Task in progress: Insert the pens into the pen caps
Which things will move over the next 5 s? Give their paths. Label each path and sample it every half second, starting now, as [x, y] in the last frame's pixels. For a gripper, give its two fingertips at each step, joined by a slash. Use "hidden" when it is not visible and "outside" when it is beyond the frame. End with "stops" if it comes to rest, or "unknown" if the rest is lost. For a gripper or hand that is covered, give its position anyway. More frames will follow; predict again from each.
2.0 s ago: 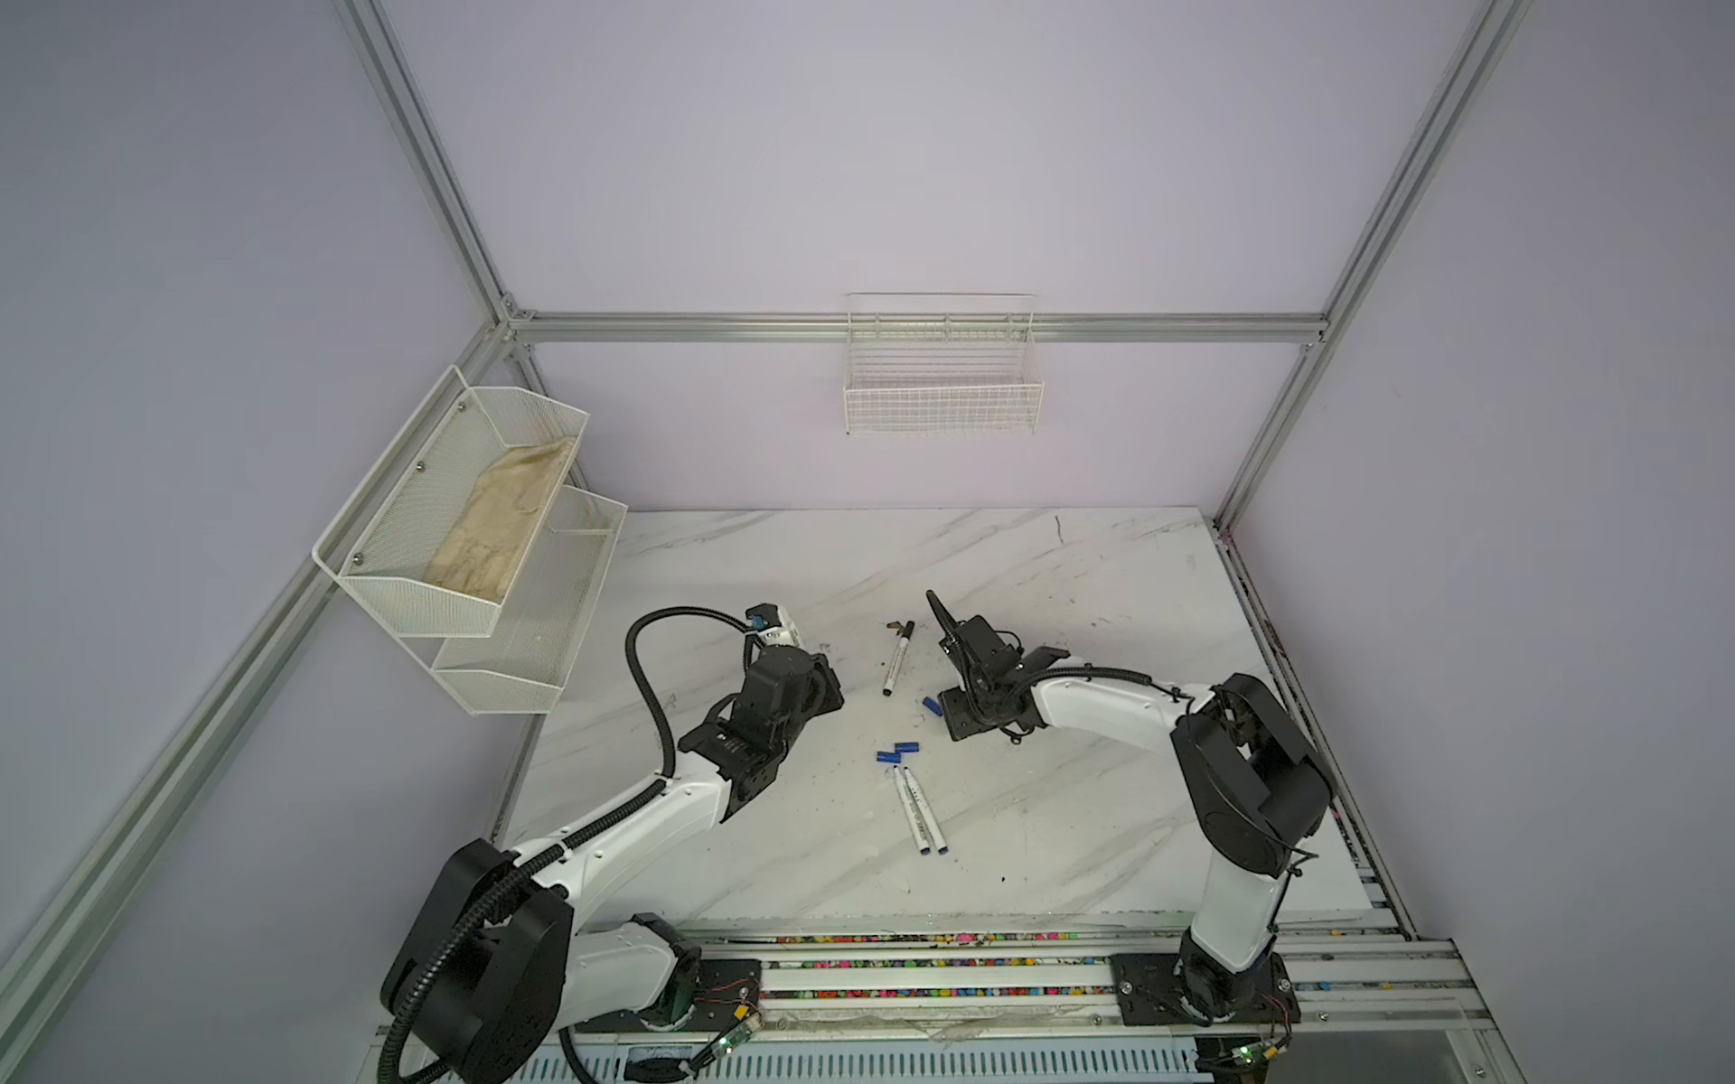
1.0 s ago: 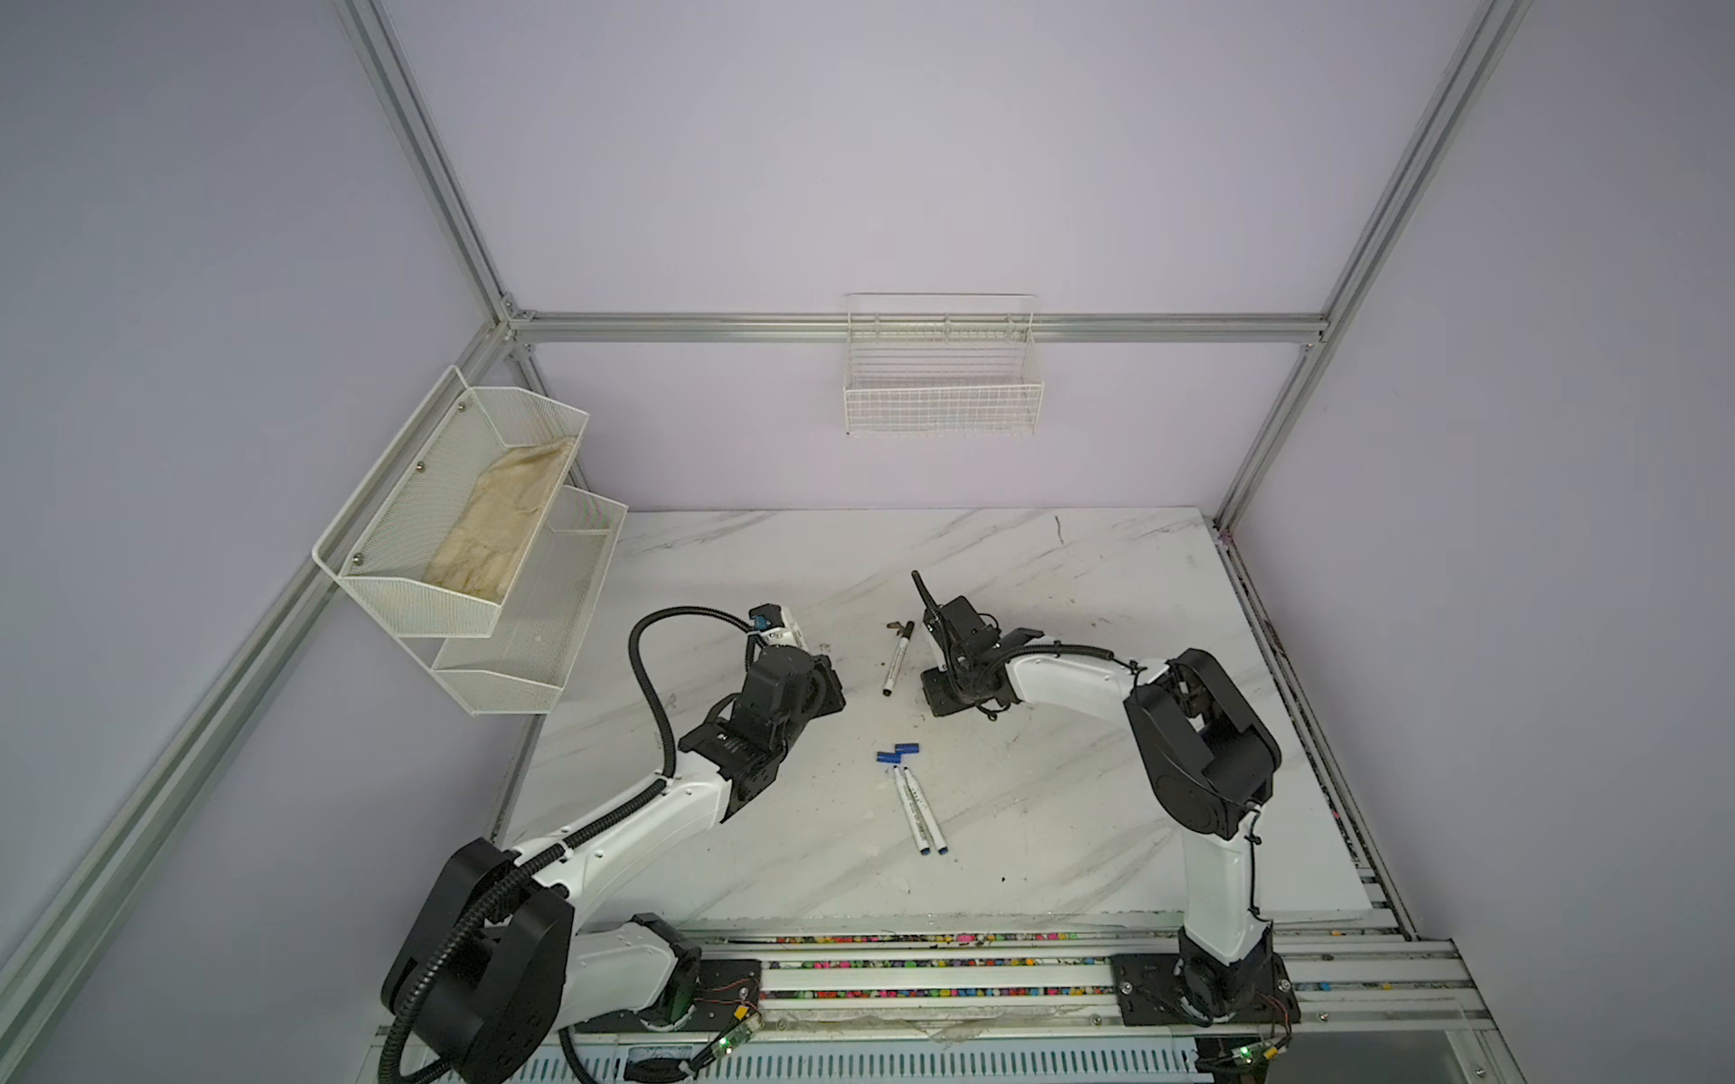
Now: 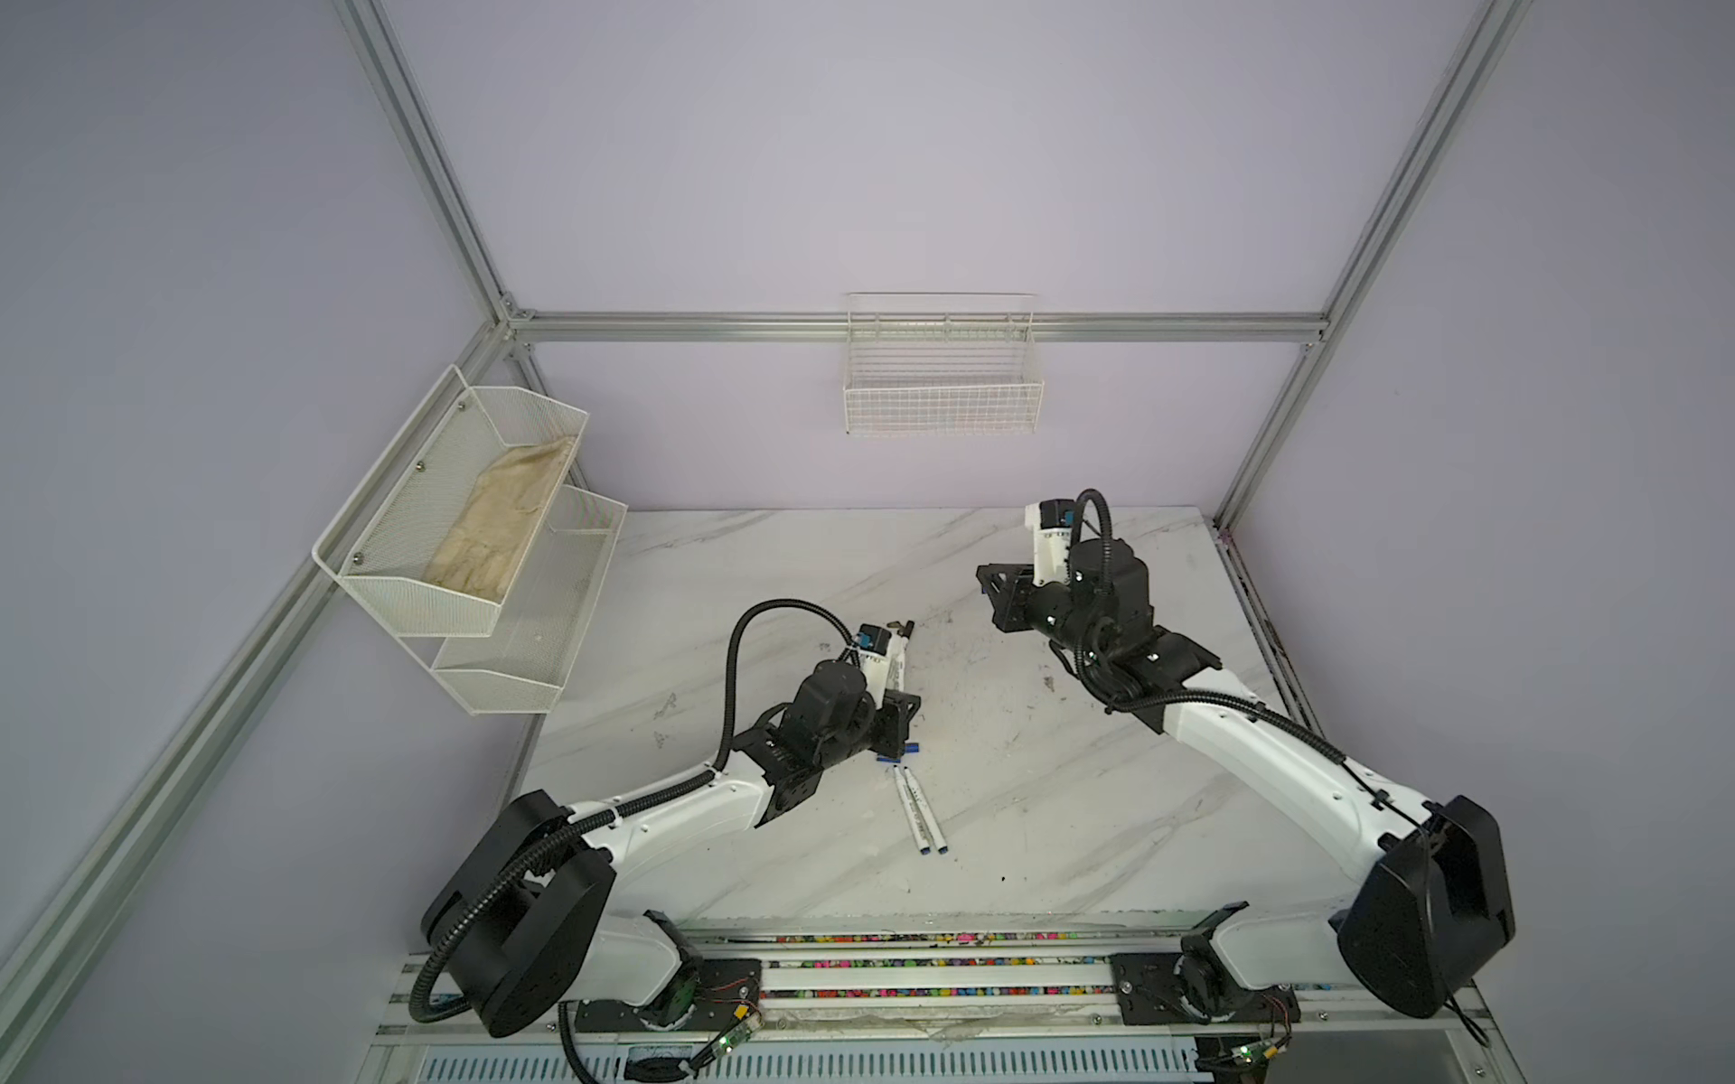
white marker pen: [900, 672] [946, 677] [949, 672] [950, 671] [951, 670] [951, 666] [954, 660] [936, 655] stops
robot's left gripper: [911, 700]/[918, 702] [960, 698]/[966, 701] [965, 691]/[971, 695] [968, 691]/[974, 694] [969, 690]/[975, 693] [969, 686]/[975, 690] [972, 669]/[977, 672] [957, 670]/[962, 673] [931, 661]/[936, 665] [932, 662]/[938, 666] [942, 667]/[948, 672]
robot's right gripper: [978, 572]/[986, 572] [947, 607]/[952, 605] [939, 610]/[943, 607] [941, 592]/[946, 589] [943, 600]/[947, 597] [943, 604]/[948, 602] [952, 600]/[956, 597] [941, 611]/[945, 607] stops

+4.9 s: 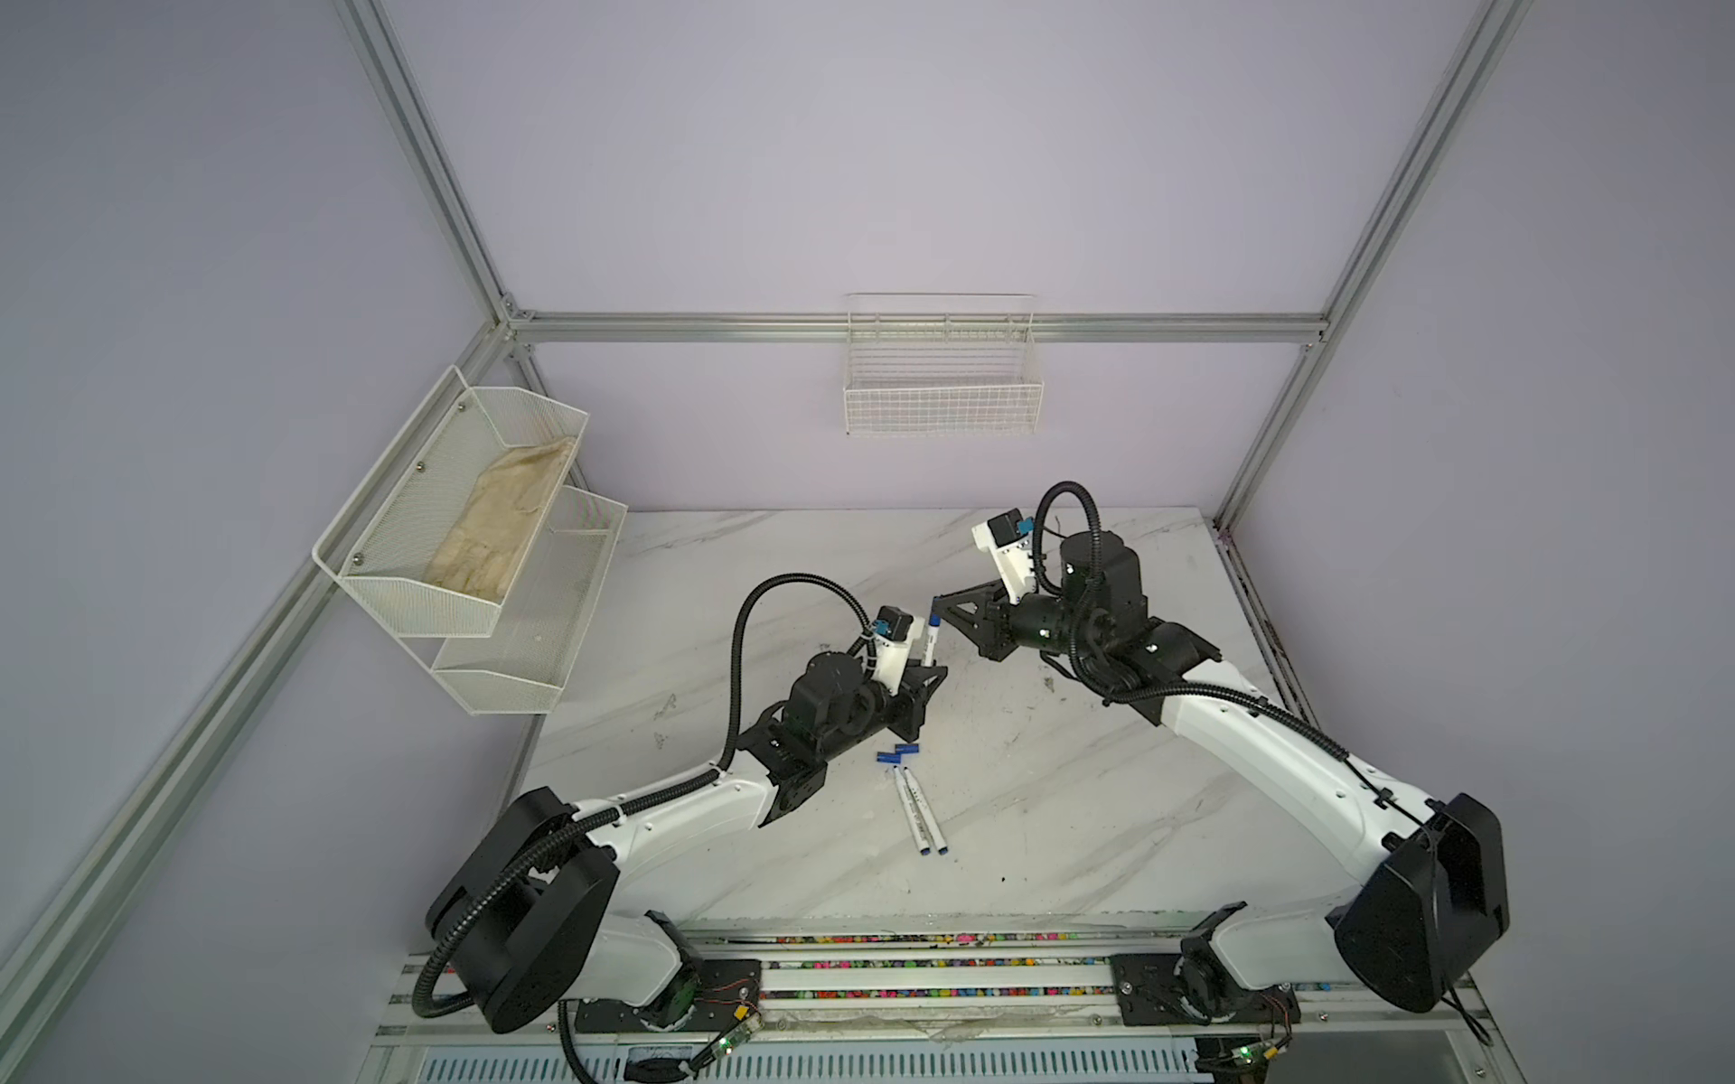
robot's left gripper: [940, 667]/[947, 671] [960, 683]/[966, 687] [960, 680]/[966, 684] [961, 679]/[967, 683] [948, 662]/[954, 666] [915, 632]/[918, 635] [924, 639]/[929, 642] [923, 636]/[928, 639] [918, 626]/[923, 629] [923, 637]/[929, 641] [920, 646]/[926, 649]
robot's right gripper: [937, 605]/[942, 602] [934, 588]/[950, 580] [932, 606]/[948, 599] [934, 611]/[941, 609] [922, 606]/[927, 603] [919, 592]/[925, 588] [907, 598]/[913, 593] [901, 610]/[907, 605] [899, 617]/[904, 613] [907, 621]/[911, 617] [914, 634]/[927, 629]

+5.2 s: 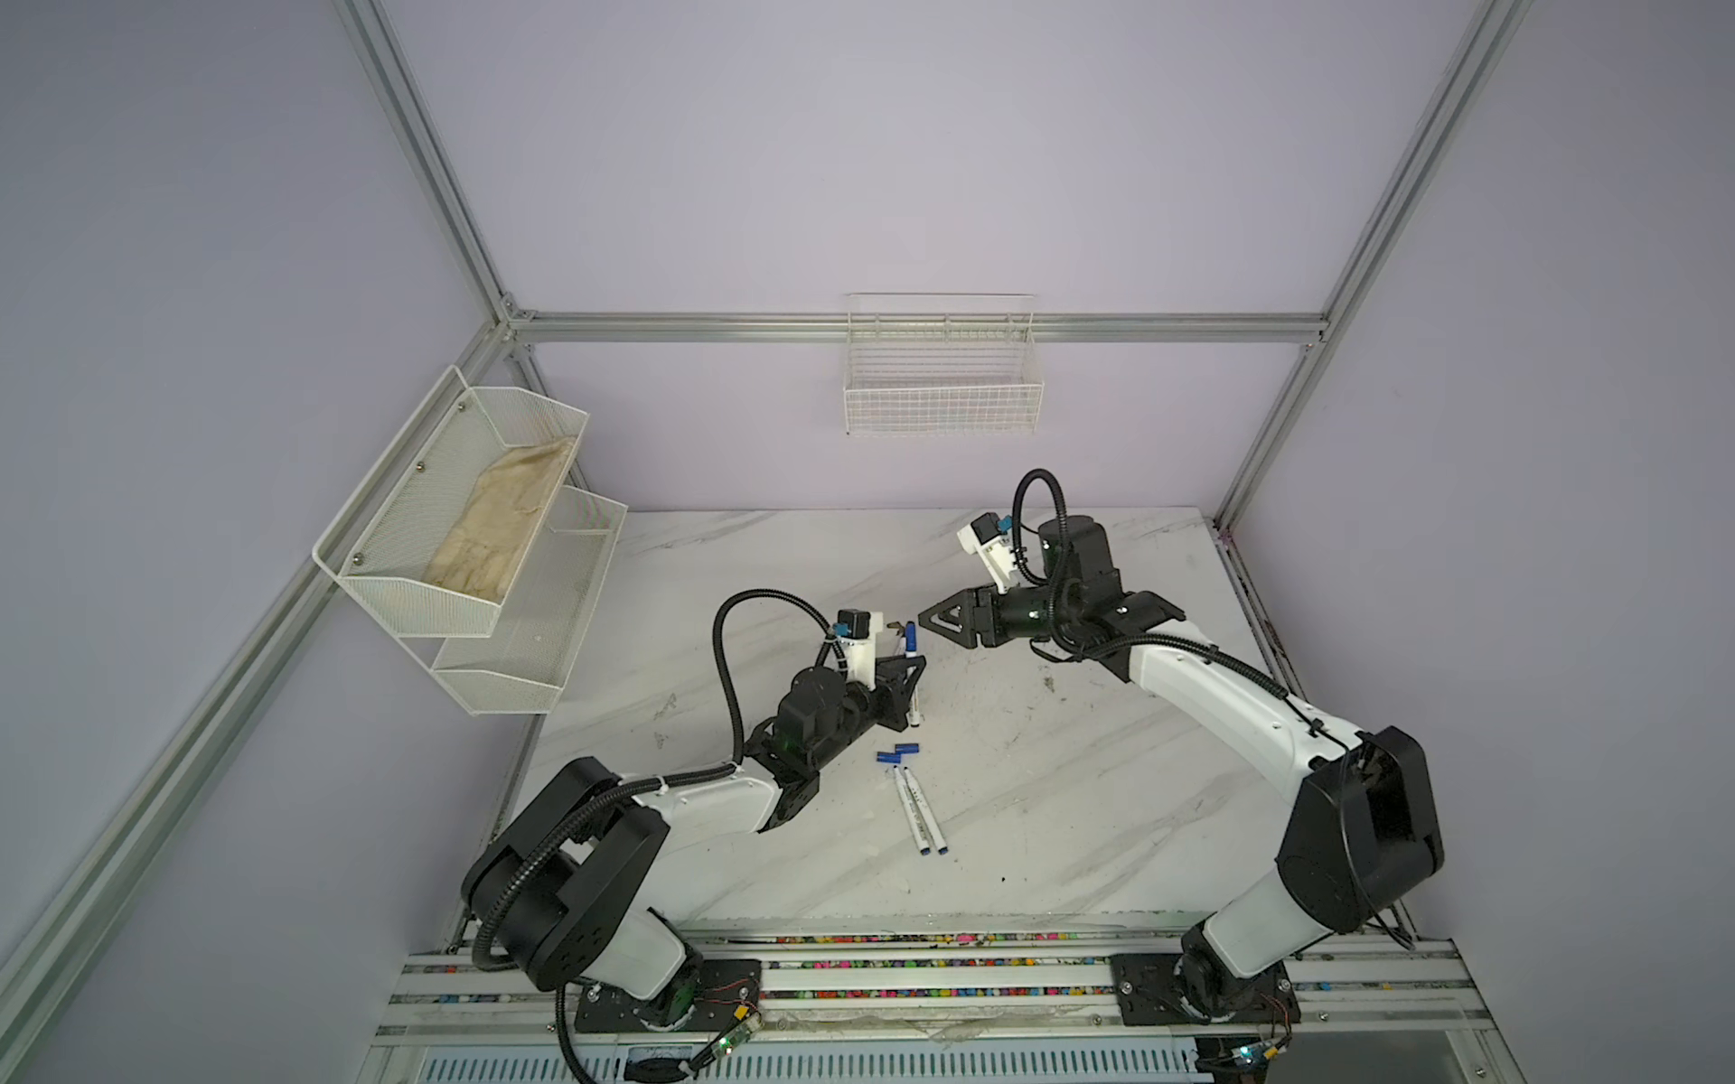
white marker pen: [911, 680] [873, 676] [865, 661] [870, 660] [870, 659] [870, 657] [872, 643] [880, 588] [898, 589] stops
blue pen cap: [911, 637] [877, 635] [875, 622] [883, 623] [886, 623] [890, 623] [883, 606] [881, 545] [898, 546] stops
robot's left gripper: [917, 659]/[923, 660] [864, 654]/[870, 654] [874, 655]/[879, 656] [878, 649]/[888, 649] [874, 649]/[894, 650] [876, 647]/[891, 648] [880, 636]/[887, 636] [885, 562]/[891, 562] [907, 576]/[913, 575] stops
robot's right gripper: [920, 618]/[938, 613] [943, 595]/[964, 591] [947, 604]/[969, 602] [951, 616]/[973, 614] [953, 617]/[975, 615] [954, 621]/[974, 619] [952, 626]/[971, 624] [930, 623]/[950, 621] [894, 624]/[910, 622] [894, 614]/[908, 612] [898, 606]/[903, 606]

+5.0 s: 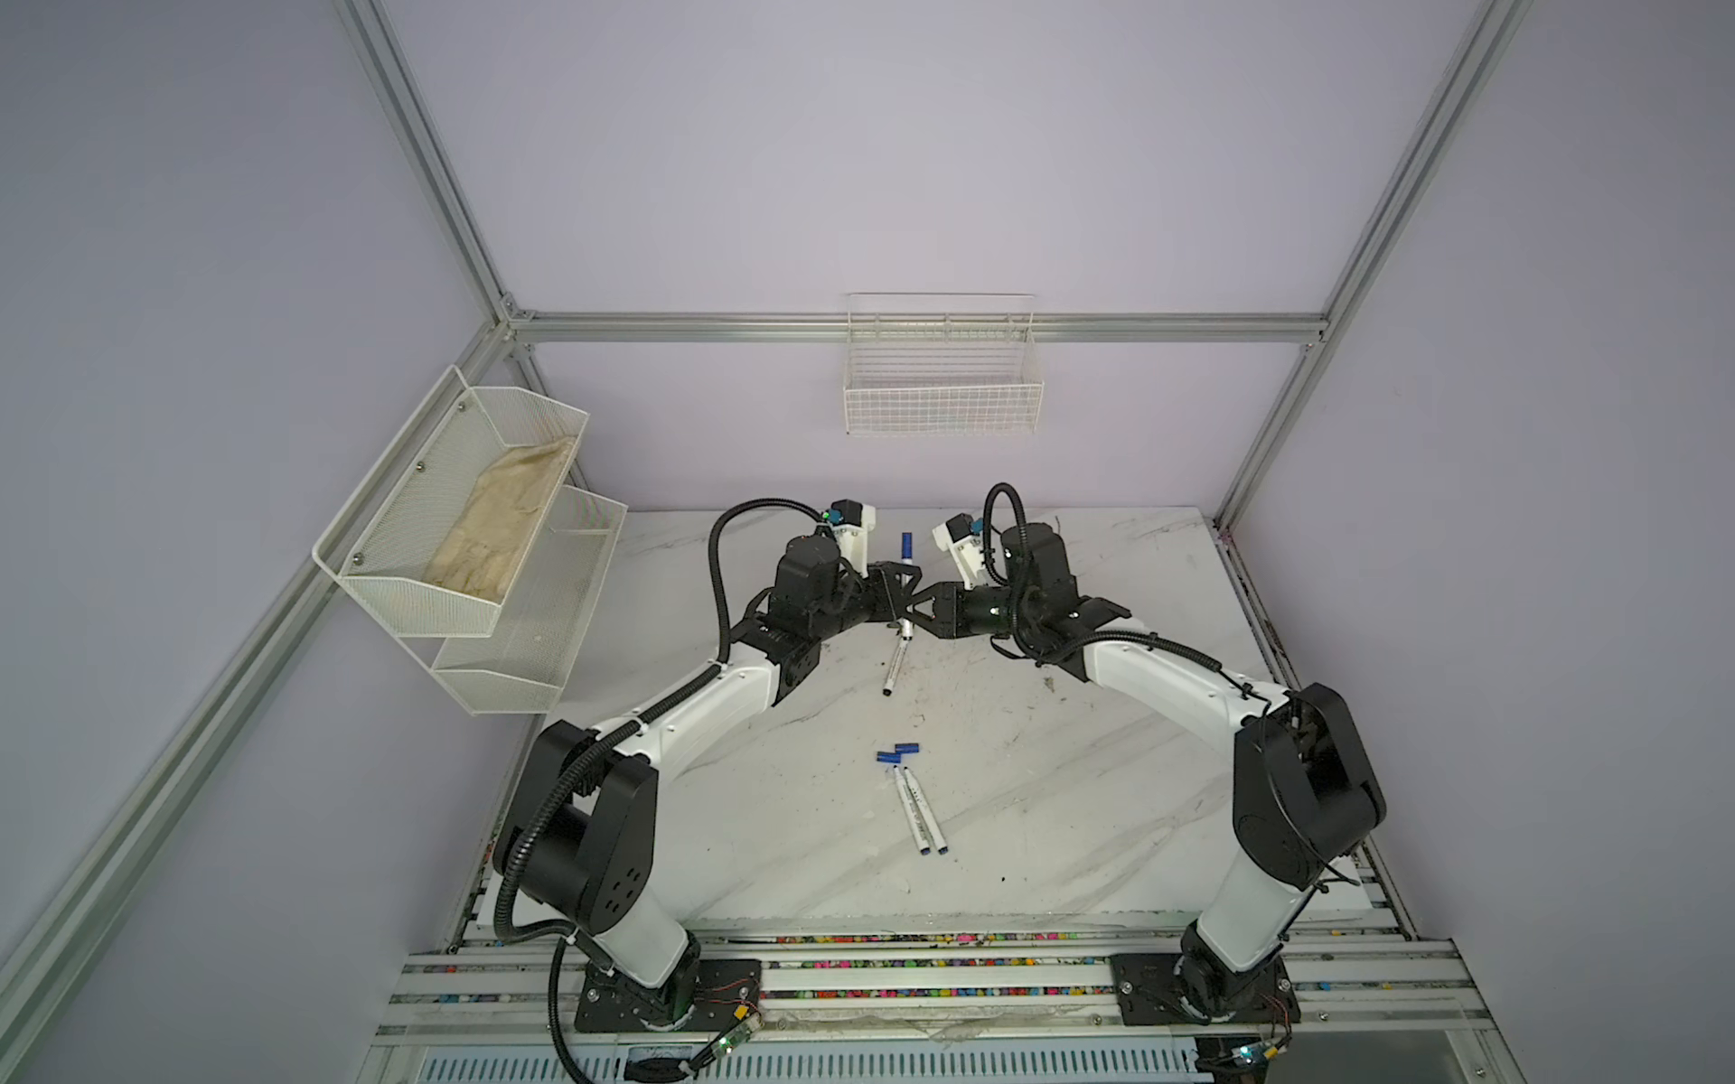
white marker pen: [905, 588] [914, 593] [928, 642] [928, 656] stops
blue pen cap: [905, 545] [919, 550] [927, 605] [925, 622] stops
white marker pen: [924, 808] [924, 808] [924, 808] [924, 808] [924, 808] [924, 808] [924, 808] [924, 808] [924, 808] [948, 784] [966, 707]
robot's left gripper: [913, 575]/[924, 574] [885, 601]/[913, 602] [826, 627]/[862, 623] [818, 638]/[857, 633] [818, 645]/[859, 639] [817, 652]/[858, 644] [784, 680]/[826, 662] [782, 683]/[824, 664] [783, 685]/[825, 666] [786, 687]/[828, 669] [812, 680]/[853, 667]
robot's right gripper: [898, 607]/[903, 607] [906, 608]/[912, 609] [921, 658]/[930, 659] [920, 668]/[929, 670] [914, 662]/[930, 665] [920, 645]/[940, 646] [906, 785]/[927, 766] [920, 797]/[938, 781] [916, 804]/[934, 788] [930, 787]/[937, 781] [959, 672]/[967, 669]

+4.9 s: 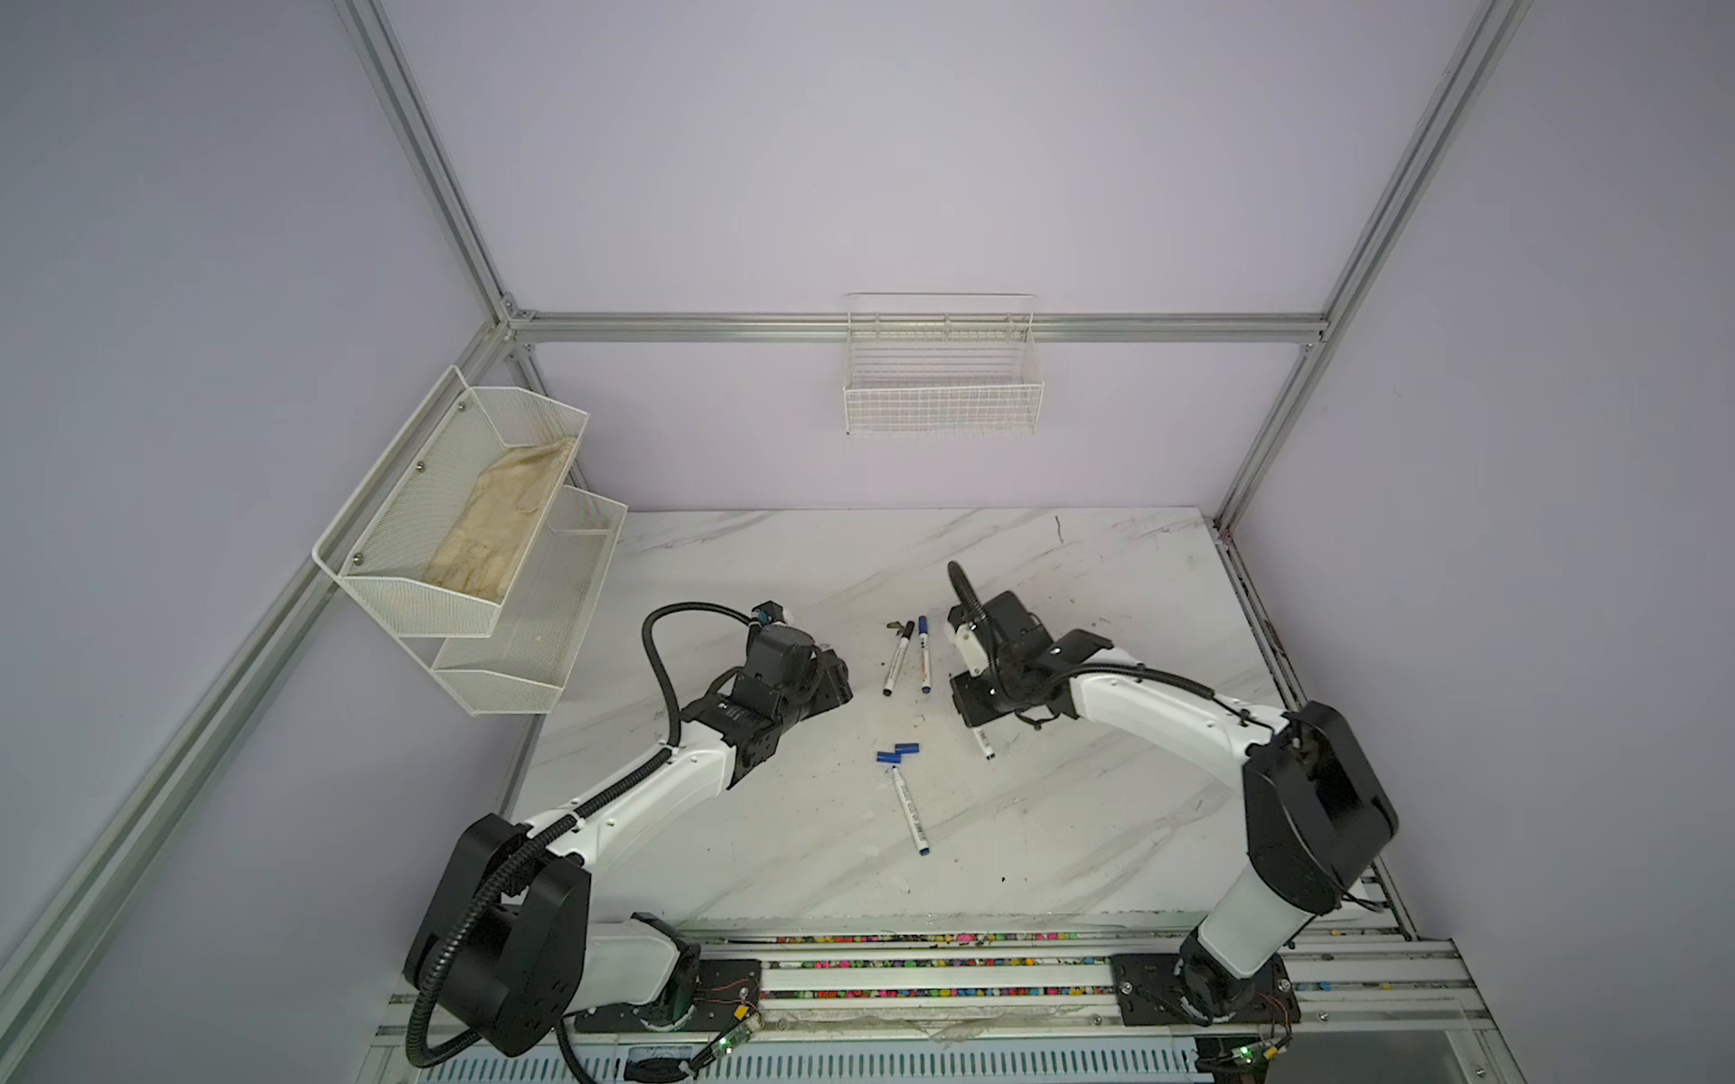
white marker pen: [971, 718] [935, 637] [922, 645] [913, 643] [864, 636] [807, 646] [803, 651] [810, 657] [816, 664] stops
blue pen cap: [905, 748] [905, 748] [905, 748] [905, 748] [905, 748] [905, 748] hidden hidden hidden [1063, 715] [1090, 699]
robot's left gripper: [805, 684]/[846, 669] [880, 661]/[914, 662] [913, 669]/[938, 674] [939, 654]/[943, 654] [864, 640]/[870, 638] [824, 656]/[830, 654] [820, 661]/[827, 659] [826, 672]/[833, 670] [831, 677]/[838, 675] stops
robot's right gripper: [955, 703]/[963, 700] [925, 619]/[931, 618] [912, 628]/[916, 627] [913, 628]/[917, 627] [909, 664]/[931, 655] [887, 734]/[914, 718] [890, 744]/[918, 727] [939, 756]/[970, 740] [940, 733]/[970, 722] [985, 702]/[1018, 697] [1096, 665]/[1124, 676]

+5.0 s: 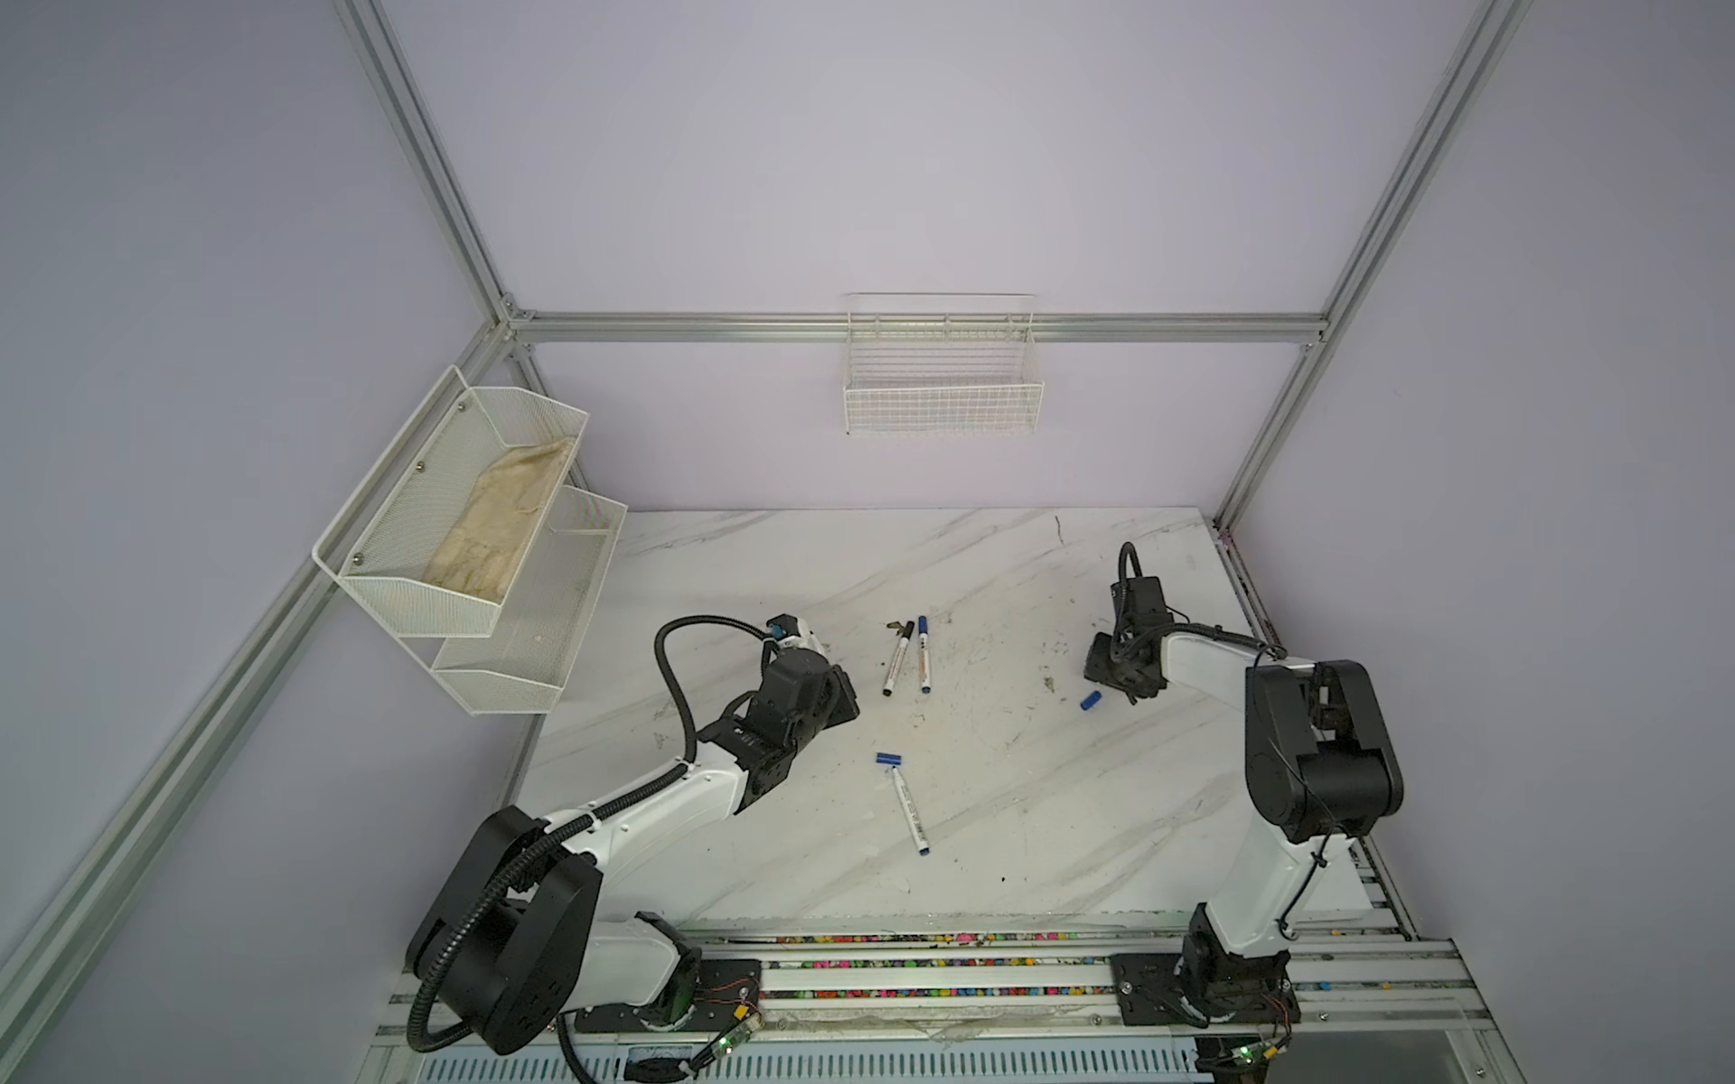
blue pen cap: [1090, 699] [1087, 702] [1087, 705] hidden hidden hidden hidden [1031, 702] [1033, 729] hidden hidden
robot's right gripper: [1096, 665]/[1124, 676] [1093, 675]/[1121, 689] [1078, 687]/[1103, 699] [1007, 711]/[1032, 712] [1005, 699]/[1030, 700] [1035, 686]/[1062, 693] [1011, 654]/[1030, 662] [1007, 688]/[1025, 693] [1023, 715]/[1053, 721] [1017, 742]/[1047, 748] [1020, 733]/[1039, 735]

